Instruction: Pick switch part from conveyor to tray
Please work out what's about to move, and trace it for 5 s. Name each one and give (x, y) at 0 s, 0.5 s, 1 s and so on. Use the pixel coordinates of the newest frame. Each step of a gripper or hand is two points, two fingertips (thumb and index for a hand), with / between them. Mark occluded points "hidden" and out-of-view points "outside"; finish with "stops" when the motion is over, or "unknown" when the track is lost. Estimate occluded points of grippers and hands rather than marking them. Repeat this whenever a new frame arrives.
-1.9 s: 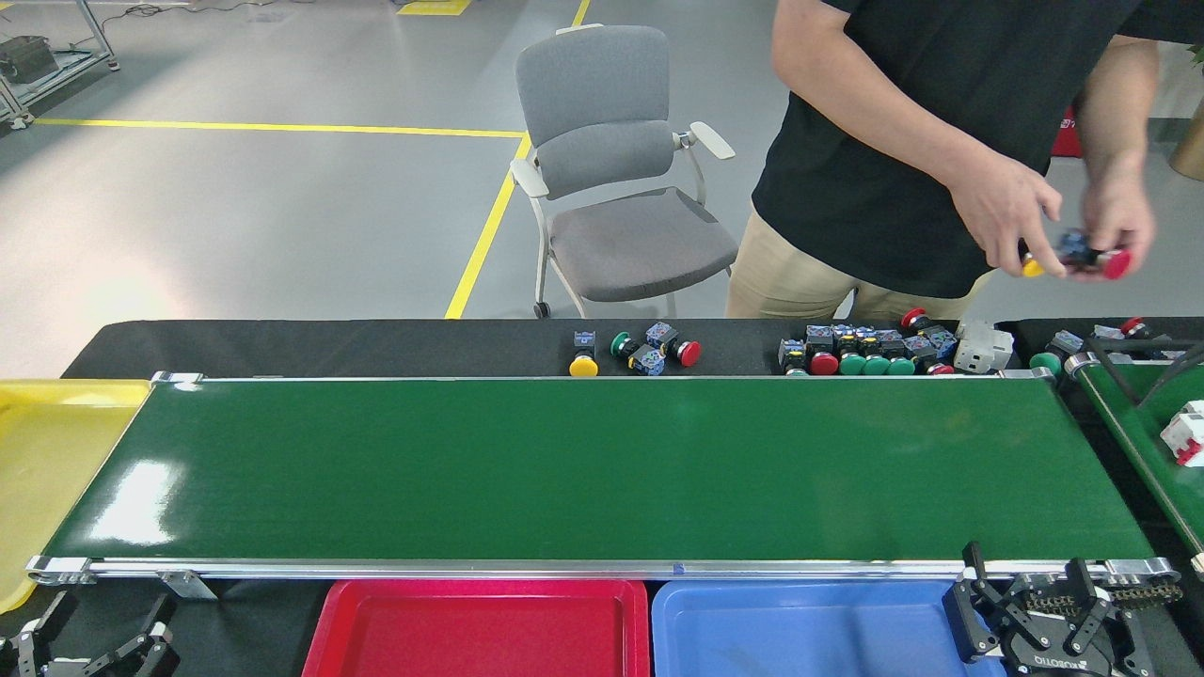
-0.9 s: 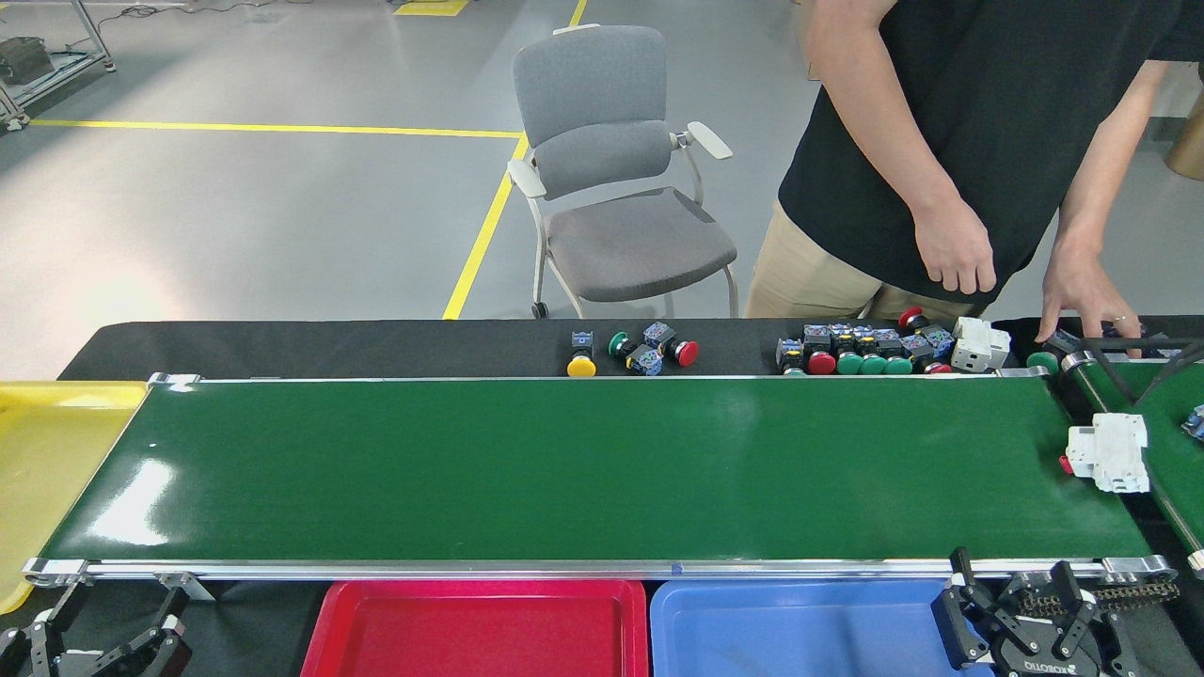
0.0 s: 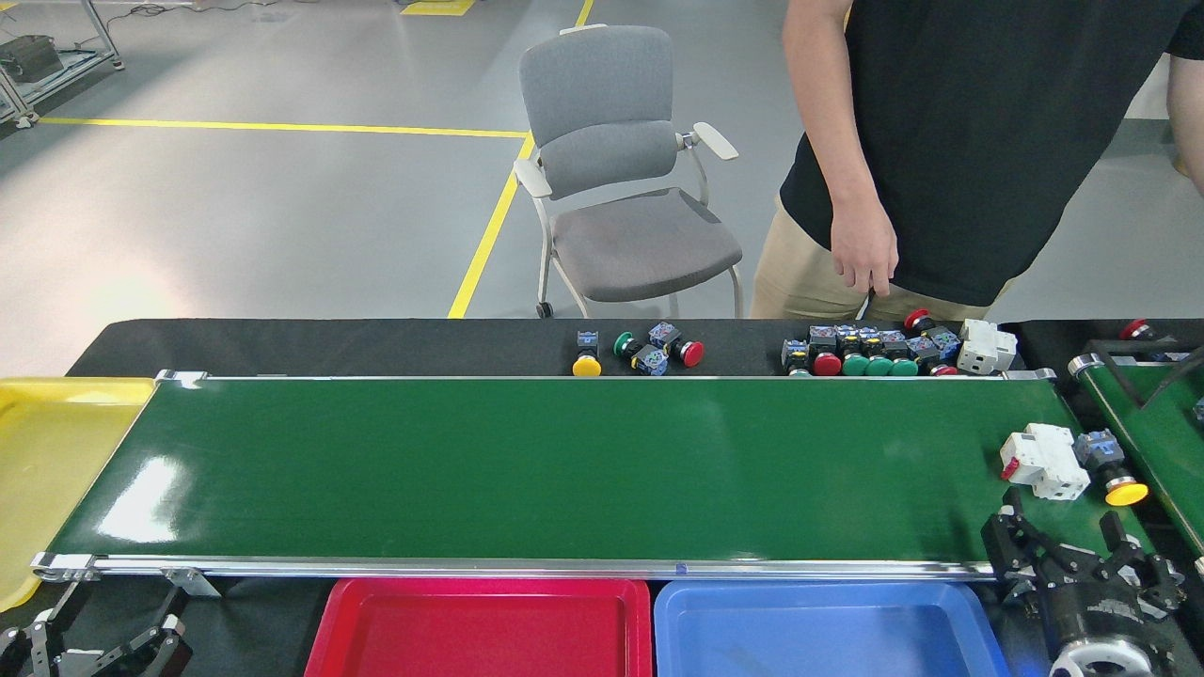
white circuit breaker: (1044, 461) (1006, 463) (968, 448) (936, 413) (957, 512) (969, 585) (934, 621) (925, 636) stops
white circuit breaker: (986, 348) (991, 350) (998, 353) (971, 300) (984, 278) (1033, 284) (1134, 265) hidden hidden (1197, 446) (1137, 470)
yellow push-button switch: (1110, 468) (1072, 466) (1028, 449) (991, 438) (949, 435) (910, 436) (872, 436) (839, 437) (806, 438) (767, 437) (728, 436)
red push-button switch: (1202, 414) (1181, 428) (1119, 437) (1049, 416) (996, 407) (959, 406) (923, 406) (892, 409) (861, 410) (825, 408) (786, 408)
green push-button switch: hidden hidden (1189, 442) (1138, 445) (1087, 452) (1047, 453) (1009, 455) (976, 459) (943, 461) (904, 461) (864, 459)
red push-button switch: (1146, 337) (1151, 338) (1107, 316) hidden (1200, 431) (1174, 437) (1120, 445) (1086, 460) (1054, 468) (1015, 468) (973, 468)
red switch with yellow collar: hidden hidden hidden hidden hidden hidden (1200, 433) (1184, 444) (1123, 469) (1078, 477) (1037, 479)
red switch with yellow collar: (826, 350) (830, 352) (833, 353) (832, 354) (827, 351) (824, 350) (813, 351) (869, 298) (1090, 277) hidden hidden
green push-button switch: (852, 350) (856, 352) (861, 353) (860, 354) (854, 351) (850, 350) (839, 348) (894, 288) (1118, 260) hidden hidden
green push-button switch: (877, 352) (880, 353) (885, 355) (885, 355) (878, 352) (874, 351) (859, 349) (913, 284) (1130, 255) hidden hidden
right gripper: (1012, 491)/(1110, 515) (989, 471)/(1081, 490) (946, 457)/(1019, 471) (922, 430)/(982, 442) (956, 540)/(1015, 544) (974, 607)/(1032, 593) (972, 603)/(1038, 583) (929, 541)/(1007, 526) (878, 531)/(968, 530) (845, 526)/(937, 528) (817, 481)/(912, 477)
hand on the left: (894, 273)/(884, 295) (895, 276)/(888, 297) (986, 334)/(975, 361) (976, 274)/(950, 322) (982, 245)/(954, 299) (886, 331)/(842, 359) (865, 334)/(826, 359) (926, 275)/(874, 302) (1129, 219)/(1101, 273) outside (1142, 254)/(1142, 293)
hand on the right: outside outside (1097, 307)/(1123, 335) outside (986, 267)/(1016, 297) (1032, 276)/(1061, 300) (1138, 250)/(1163, 259) outside (1172, 239)/(1200, 263) outside outside

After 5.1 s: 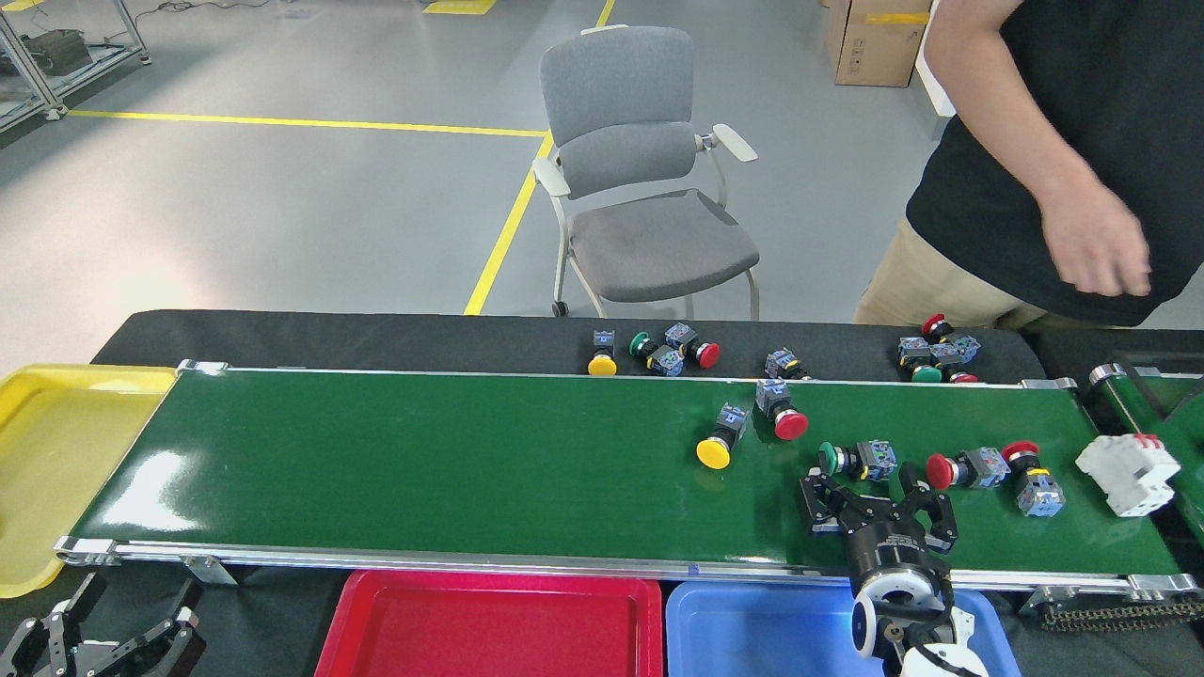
white circuit breaker: (1127, 474) (1082, 478) (1039, 478) (1002, 478) (950, 472) (895, 464) (861, 465) (829, 467) (794, 469) (757, 469) (712, 467)
yellow push-button switch: (722, 436) (689, 436) (651, 433) (616, 433) (569, 431) (521, 433) (495, 430) (482, 429) hidden hidden hidden
red push-button switch: (781, 408) (749, 408) (712, 406) (678, 406) (633, 404) (585, 404) (555, 404) (527, 402) (498, 399) (465, 399) (423, 400)
green push-button switch: (858, 459) (826, 455) (759, 459) (591, 641) (609, 650) (602, 651) (606, 649) (610, 650) stops
red push-button switch: (967, 468) (932, 468) (892, 468) (855, 466) (806, 463) (754, 459) (721, 457) (681, 462) (629, 473) (586, 478) (541, 478)
red switch with yellow collar: (1031, 480) (998, 478) (954, 478) (917, 478) (867, 472) (814, 466) (780, 464) (733, 487) (664, 543) (571, 613) (519, 647)
red switch with yellow collar: hidden (1187, 444) (1067, 444) (1017, 440) (967, 436) (914, 431) (882, 430) (851, 433) (821, 435) (785, 435) (741, 433)
green push-button switch: hidden hidden hidden (1201, 446) (1143, 469) (1076, 476) (1046, 477) (1015, 481) (983, 485) (945, 486) (897, 483)
green push-button switch: hidden hidden hidden hidden hidden (1202, 427) (1171, 437) (1124, 454) (1066, 471) (1019, 478) (972, 474)
red push-button switch: (952, 365) (956, 365) (956, 365) hidden hidden hidden hidden hidden (1172, 453) (1123, 458) (1059, 456)
red switch with yellow collar: (950, 338) (953, 341) (978, 344) (947, 319) (1179, 261) hidden hidden hidden hidden hidden hidden
green push-button switch: (920, 359) (922, 361) (922, 361) (930, 319) (1153, 270) hidden hidden hidden hidden hidden hidden
yellow push-button switch: (602, 354) (604, 354) (604, 354) (606, 354) (600, 354) (587, 354) (592, 354) (598, 353) (604, 352) (606, 352) (652, 302)
red switch with yellow collar: (692, 346) (694, 346) (694, 346) (696, 346) (691, 346) (677, 344) (680, 344) (683, 347) (680, 356) hidden (677, 259)
green push-button switch: (657, 354) (658, 354) (658, 354) (660, 354) (655, 354) (641, 352) (645, 352) (649, 353) (649, 351) (656, 323) (700, 283)
left gripper: (98, 575)/(194, 581) (98, 575)/(196, 583) (102, 575)/(199, 581) (223, 503)/(307, 526) (447, 434)/(521, 475) (457, 427)/(527, 462) (457, 429)/(518, 451) (429, 467)/(484, 488) (373, 544)/(441, 591) (290, 574)/(377, 611) (330, 524)/(407, 567)
right gripper: (813, 474)/(909, 468) (783, 449)/(869, 470) (731, 481)/(808, 463) (624, 606)/(651, 646) (669, 510)/(746, 491) (801, 575)/(895, 575) (750, 526)/(843, 521) (684, 515)/(767, 507) (648, 581)/(705, 561) (598, 610)/(654, 565) (701, 566)/(778, 542)
hand on the left: (1142, 254)/(1142, 293) (916, 279)/(889, 303) (983, 356)/(923, 381) (971, 314)/(925, 337) (1159, 221)/(1158, 280) (1088, 226)/(1084, 265) (895, 269)/(873, 297) (757, 304)/(724, 325) (721, 336)/(669, 353) (698, 309)/(657, 326) (695, 268)/(661, 283)
hand on the right: outside (1119, 287)/(1131, 316) (986, 325)/(1018, 375) outside (1151, 241)/(1132, 293) outside outside outside (764, 355)/(809, 378) (684, 326)/(717, 352) (682, 276)/(696, 306)

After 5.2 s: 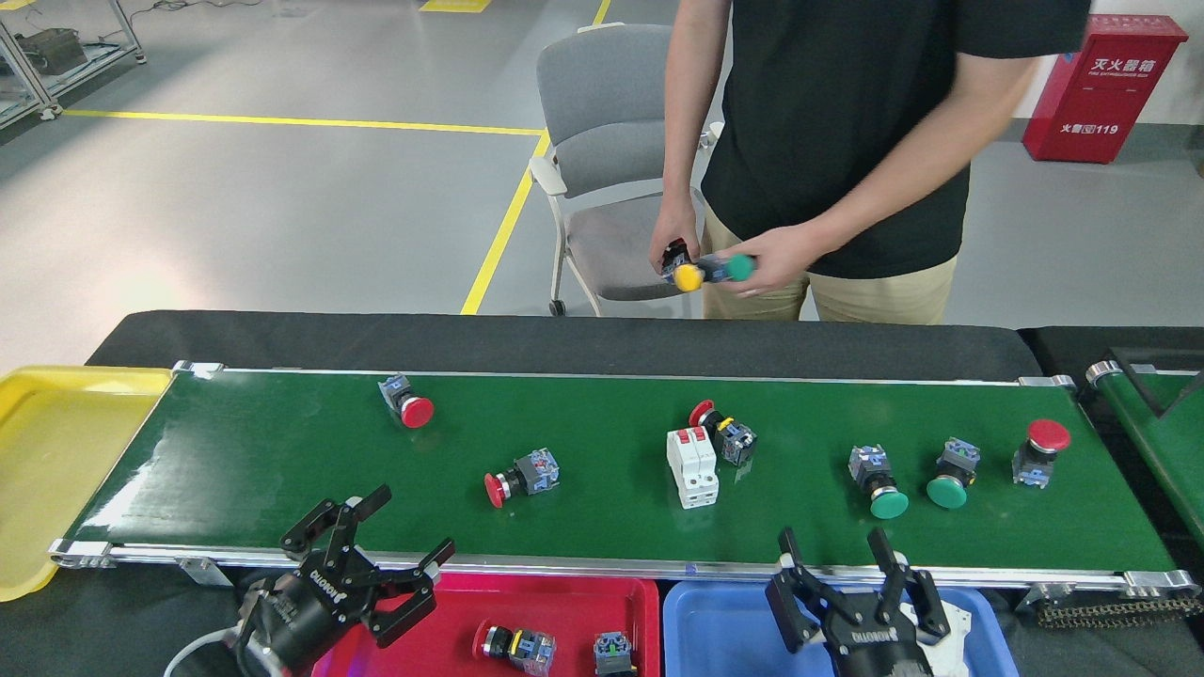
white circuit breaker: (692, 466) (650, 463) (612, 462) (576, 461) (541, 460) (500, 459) (453, 461) (418, 457) (392, 449) (380, 464) (379, 494)
red push-button switch: (404, 401) (369, 399) (337, 398) (308, 395) (279, 392) (245, 390) (200, 396) (163, 394) (121, 397) (88, 406) (88, 406)
red push-button switch: (521, 478) (482, 476) (458, 478) (431, 562) (401, 672) stops
red switch with yellow collar: (515, 647) (514, 645) (517, 643) (520, 643) (519, 641) (503, 632) stops
red switch with yellow collar: (722, 433) (683, 430) (647, 429) (614, 429) (583, 428) (544, 427) (499, 427) (465, 425) (436, 422) (407, 419) (372, 418)
green push-button switch: (877, 481) (834, 477) (793, 473) (701, 539) (598, 632) hidden hidden hidden hidden hidden hidden
green push-button switch: (952, 472) (909, 469) (870, 468) (835, 470) (800, 472) (760, 470) (712, 467) (675, 464) (640, 462) (603, 461) (566, 460)
red push-button switch: (1038, 453) (998, 451) (960, 451) (925, 453) (891, 455) (850, 454) (800, 450) (761, 448) (728, 446) (679, 489) (606, 613)
red switch with yellow collar: hidden (1178, 438) (1141, 442) (1080, 461) (1027, 481) (987, 480) (938, 475) (898, 474) (862, 474) (824, 473) (785, 471)
green push-button switch: hidden hidden (1193, 449) (1143, 458) (1068, 470) (1028, 469) (979, 464) (941, 463) (904, 463) (866, 462) (828, 461)
yellow push-button switch: (683, 269) hidden hidden hidden hidden (1167, 457) (1070, 449) (1032, 449) (998, 449) (962, 449) (924, 449)
red switch with yellow collar: (677, 259) (768, 288) (844, 282) (956, 268) (1093, 259) (1101, 252) hidden hidden (1076, 525) (1040, 525) (997, 525)
green push-button switch: (726, 269) hidden hidden hidden hidden hidden hidden hidden hidden (1196, 449) (1146, 454)
left gripper: (386, 491)/(450, 545) (414, 466)/(468, 515) (433, 463)/(466, 499) (413, 536)/(436, 572) (332, 623)/(373, 661) (203, 583)/(291, 592) (325, 513)/(408, 533) (359, 471)/(438, 482) (362, 453)/(429, 455) (349, 481)/(401, 474) (344, 513)/(401, 505)
right gripper: (786, 534)/(875, 534) (789, 515)/(876, 519) (769, 471)/(828, 474) (682, 542)/(724, 532) (591, 622)/(642, 595) (678, 552)/(756, 518) (810, 573)/(903, 575) (741, 516)/(835, 511) (684, 459)/(760, 453) (656, 498)/(704, 495) (578, 588)/(635, 561)
hand on the left: (696, 258)/(660, 271) (790, 283)/(746, 301) (867, 277)/(821, 297) (976, 260)/(937, 286) (1104, 246)/(1081, 282) (1101, 240)/(1096, 277) (1047, 265)/(1037, 292) (954, 287)/(940, 309) (924, 297)/(906, 318) (939, 302)/(921, 320) (940, 304)/(921, 322)
hand on the right: (717, 256)/(724, 286) outside outside outside outside (1112, 229)/(1095, 284) outside outside (1116, 324)/(1138, 331) stops

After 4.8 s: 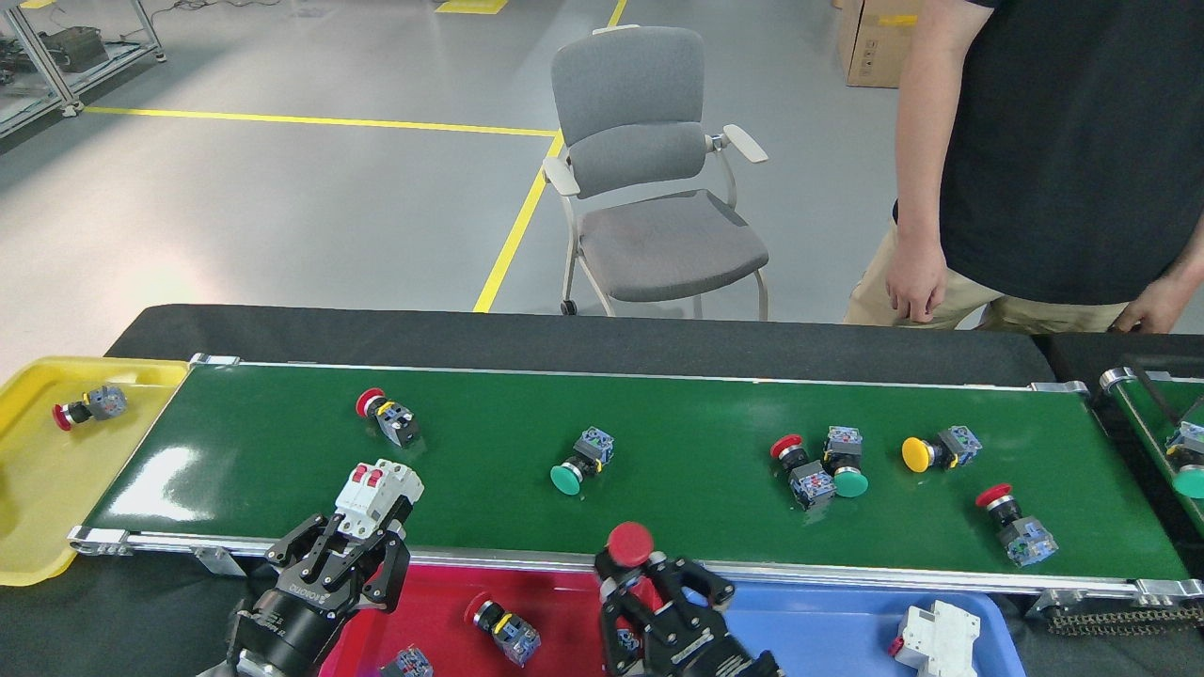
white circuit breaker: (376, 498) (418, 505) (595, 580) (728, 635) (846, 622) (850, 618) (846, 616) (844, 615) (843, 613) (846, 618) (850, 620)
red switch with yellow collar: (388, 418) (351, 418) (314, 418) (269, 420) (237, 420) (210, 412) (171, 412) (130, 421) (50, 484) stops
green push-button switch: (581, 461) (544, 459) (504, 459) (456, 460) (421, 458) (390, 455) (348, 454) (316, 453) (305, 455) (361, 540) hidden
red push-button switch: (630, 560) (584, 663) stops
red switch with yellow collar: (801, 472) (762, 470) (721, 470) (674, 468) (637, 466) (602, 464) (559, 463) (522, 461) (482, 459) (447, 459) (411, 457)
green push-button switch: (845, 461) (805, 460) (766, 459) (718, 457) (682, 455) (647, 455) (603, 452) (566, 451) (527, 450) (492, 449) (456, 448)
yellow push-button switch: (941, 449) (901, 449) (862, 447) (815, 444) (778, 444) (745, 443) (701, 440) (664, 438) (625, 436) (592, 436) (556, 436)
red switch with yellow collar: (1016, 525) (972, 524) (929, 522) (879, 519) (838, 517) (801, 516) (750, 512) (712, 509) (679, 492) (546, 640) hidden
green push-button switch: (1187, 459) (1100, 449) (1055, 446) (1007, 440) (971, 440) (939, 441) (893, 438) (854, 436) (813, 435) (780, 434) (744, 434)
green push-button switch: hidden (1195, 434) (1171, 454) (1107, 465) (1068, 460) (1034, 464) (988, 458) (949, 455) (907, 453) (874, 455) (836, 455)
left gripper: (342, 517)/(397, 510) (380, 521)/(440, 518) (551, 583)/(615, 605) (659, 630)/(726, 664) (587, 590)/(671, 650) (230, 552)/(316, 566) (247, 490)/(324, 510) (264, 451)/(336, 467) (283, 448)/(331, 456) (327, 538)/(377, 550) (280, 624)/(345, 602)
right gripper: (606, 566)/(657, 562) (589, 592)/(658, 551) (760, 524)/(855, 519) (810, 581)/(909, 578) (889, 559)/(994, 564) (794, 549)/(891, 544) (729, 524)/(818, 512) (685, 536)/(753, 526) (674, 522)/(719, 525) (587, 635)/(623, 630) (663, 563)/(731, 522)

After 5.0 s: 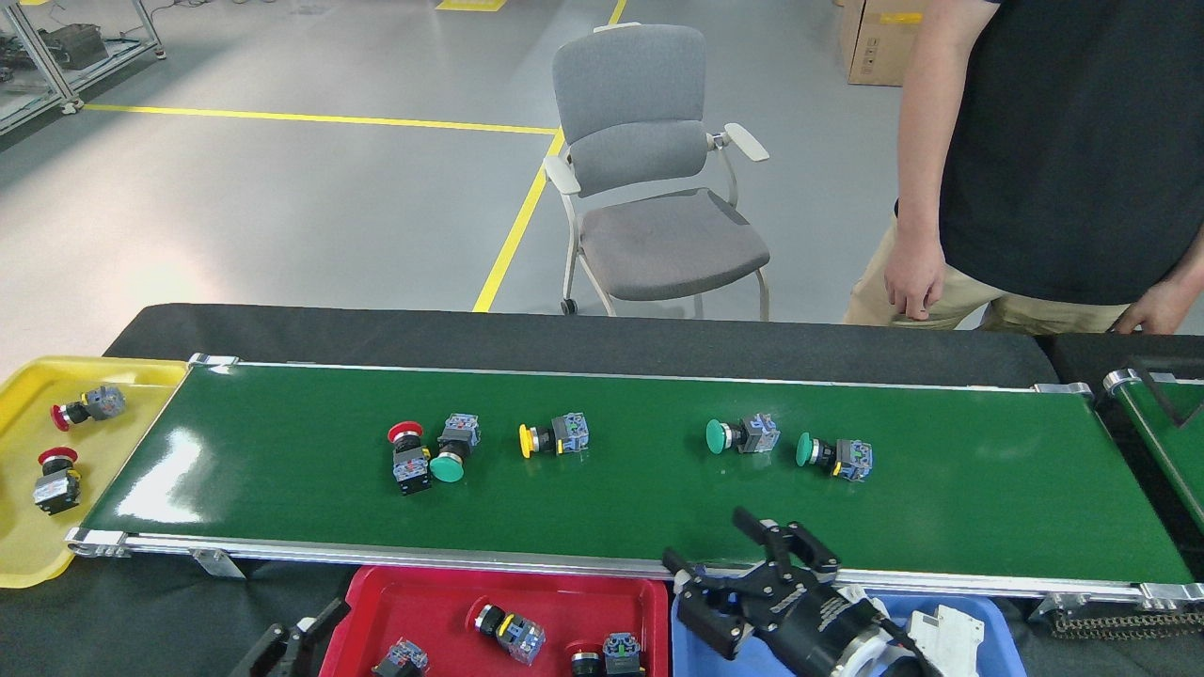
red switch with yellow collar: (408, 457) (366, 456) (331, 453) (304, 447) (286, 442) (295, 457) (356, 542) (405, 606) (430, 607) stops
green push-button switch: (453, 448) (412, 447) (376, 444) (349, 438) (327, 429) (332, 449) (394, 546) (413, 639) hidden hidden hidden
yellow push-button switch: (553, 436) (511, 435) (476, 433) (443, 430) (408, 428) (381, 424) (370, 420) (342, 419) (301, 419) (261, 421) (223, 420)
green push-button switch: (741, 434) (699, 432) (661, 430) (628, 428) (591, 426) (556, 423) (520, 422) (485, 421) (444, 421) (402, 421) (362, 420)
green push-button switch: (833, 455) (790, 452) (751, 451) (715, 446) (677, 434) (631, 458) (551, 611) (496, 662) (479, 667) stops
left gripper: (277, 630)/(342, 606) (267, 540)/(355, 555) (267, 482)/(348, 486) (261, 467)/(339, 467) (262, 454)/(338, 451) (270, 477)/(345, 477) (312, 564)/(400, 586) (312, 616)/(384, 610) (240, 582)/(322, 583) (269, 486)/(350, 494) (300, 439)/(377, 443)
right gripper: (670, 557)/(739, 513) (821, 490)/(910, 488) (797, 482)/(889, 482) (695, 458)/(773, 444) (661, 449)/(727, 435) (629, 471)/(681, 451) (571, 580)/(627, 532) (700, 520)/(768, 491) (860, 538)/(953, 538) (910, 563)/(1013, 569) (910, 561)/(1013, 565)

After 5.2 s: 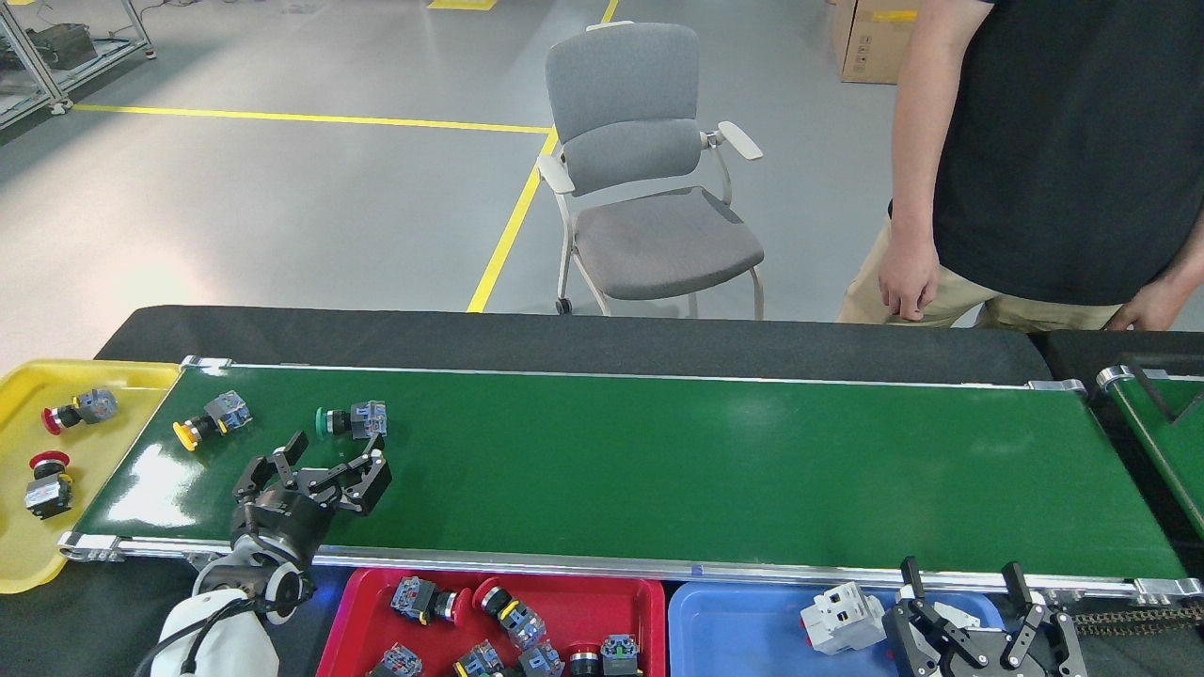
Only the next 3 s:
yellow push-button switch: (211, 419) (166, 423) (124, 435) (96, 440) (87, 439) stops
green push-button switch: (350, 419) (325, 414) (323, 407) (404, 543) (455, 648) (457, 667) (457, 671)
green push-button switch: (472, 666) (468, 667) (467, 668) (470, 666) (467, 658) (459, 644) (457, 641)
left gripper: (301, 434)/(378, 436) (286, 426)/(367, 428) (285, 417)/(360, 420) (359, 514)/(433, 551) (328, 582)/(413, 626) (207, 584)/(304, 605) (170, 588)/(268, 598)
right gripper: (909, 560)/(1010, 564) (895, 560)/(997, 563) (890, 560)/(990, 563) (890, 555)/(988, 558) (884, 551)/(981, 553) (873, 551)/(970, 551) (873, 547)/(967, 548)
hand on the left: (929, 299)/(912, 318) (919, 296)/(902, 317) (914, 295)/(897, 316) (921, 299)/(904, 318) (906, 301)/(889, 320) (873, 303)/(858, 321) (804, 294)/(797, 313)
hand on the right: (1108, 325)/(1134, 331) (1096, 322)/(1122, 327) (1091, 320)/(1117, 325) (1099, 323)/(1125, 329) (1085, 323)/(1111, 330) (1053, 320)/(1080, 329) (955, 297)/(968, 307)

